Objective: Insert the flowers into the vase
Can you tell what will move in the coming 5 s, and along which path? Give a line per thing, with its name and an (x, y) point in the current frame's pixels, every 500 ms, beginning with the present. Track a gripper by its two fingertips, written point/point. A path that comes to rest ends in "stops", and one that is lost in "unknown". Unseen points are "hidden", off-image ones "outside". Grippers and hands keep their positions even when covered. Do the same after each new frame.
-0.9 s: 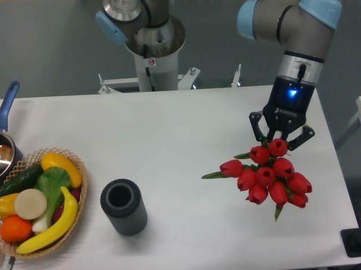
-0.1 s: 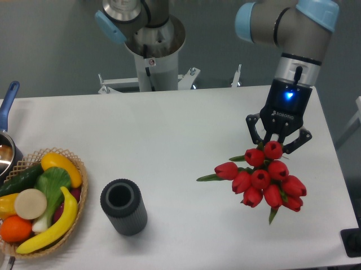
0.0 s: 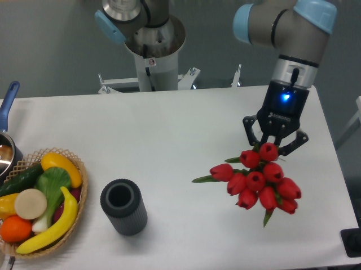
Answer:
red tulip bouquet: (258, 181) (203, 172) (156, 143) (123, 111) (97, 118) (90, 137) (88, 150) (88, 158) (88, 167) (96, 180) (102, 186)
gripper: (263, 168)/(263, 168) (216, 181)/(216, 181) (167, 162)/(167, 162) (135, 138)/(135, 138) (106, 145)/(106, 145) (100, 161)/(100, 161) (97, 171)/(97, 171) (95, 175)/(95, 175) (98, 179)/(98, 179) (104, 188)/(104, 188) (109, 190)/(109, 190)

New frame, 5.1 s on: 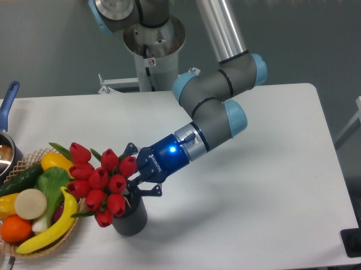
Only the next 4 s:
red tulip bouquet: (104, 188) (109, 193) (114, 199) (116, 198) (121, 197) stops
gripper: (110, 192)/(110, 192) (116, 199)/(116, 199) (117, 201)/(117, 201) (120, 206)/(116, 198) (127, 211)/(113, 186) (149, 203)/(128, 172) (197, 188)/(169, 159) (249, 164)/(214, 145) (286, 140)/(250, 132)

